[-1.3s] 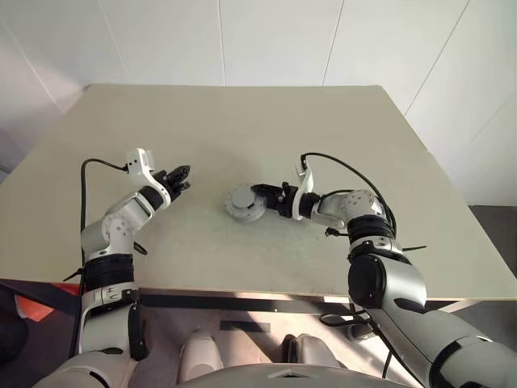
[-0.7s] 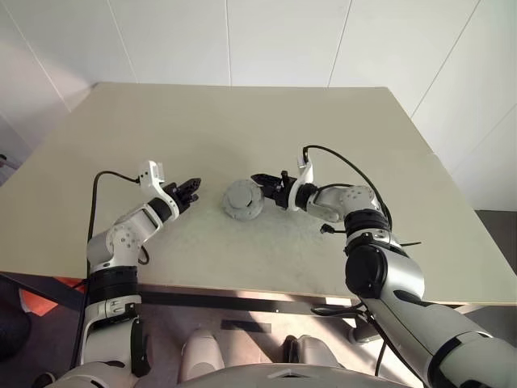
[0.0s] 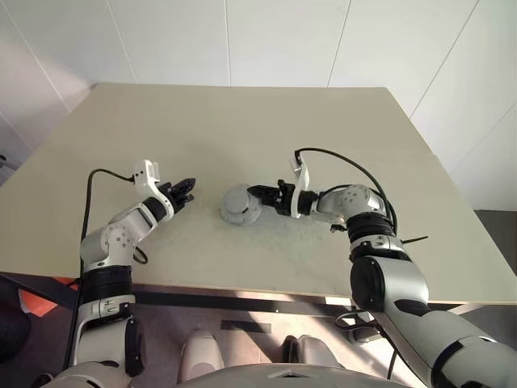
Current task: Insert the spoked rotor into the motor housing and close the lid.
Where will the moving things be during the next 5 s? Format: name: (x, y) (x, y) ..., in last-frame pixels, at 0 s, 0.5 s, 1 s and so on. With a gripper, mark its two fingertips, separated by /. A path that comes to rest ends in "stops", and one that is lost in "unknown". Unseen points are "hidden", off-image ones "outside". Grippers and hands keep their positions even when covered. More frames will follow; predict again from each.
grey round motor housing with lid: (241, 205) (242, 203) (239, 171) (233, 161) (230, 164) (220, 161) (220, 162) (216, 167) (160, 185) (164, 187) (152, 197)
left gripper: (195, 179)/(193, 197) (193, 178)/(191, 196) (193, 171)/(187, 187) (199, 170)/(192, 187) (203, 158)/(196, 178) (218, 149)/(213, 168) (224, 147)/(217, 167) (222, 154)/(216, 173) (165, 171)/(165, 189) (173, 169)/(172, 187) (161, 183)/(159, 200)
right gripper: (247, 189)/(252, 203) (250, 188)/(254, 202) (250, 158)/(253, 172) (244, 148)/(247, 163) (242, 151)/(245, 166) (230, 146)/(234, 162) (230, 147)/(234, 162) (244, 133)/(252, 150) (247, 137)/(256, 154) (246, 138)/(254, 155) (246, 146)/(254, 163)

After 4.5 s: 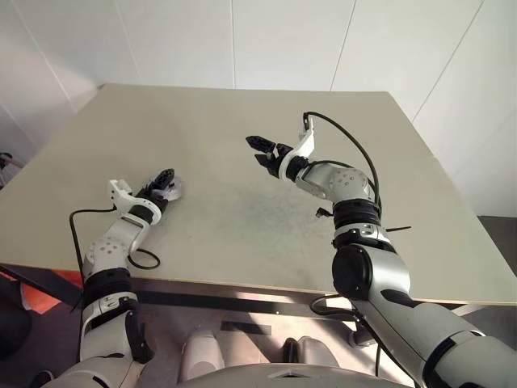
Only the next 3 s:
grey round motor housing with lid: (164, 187) (152, 197) (152, 197) (159, 194) stops
left gripper: (173, 169)/(172, 187) (161, 183)/(159, 200) (140, 194)/(134, 202) (181, 182)/(162, 179) (221, 189)/(197, 177) (232, 193)/(208, 179) (235, 192)/(212, 179)
right gripper: (246, 138)/(254, 155) (246, 146)/(254, 163) (236, 151)/(245, 166) (256, 163)/(268, 162) (280, 191)/(291, 177) (286, 185)/(298, 169) (286, 179)/(300, 162)

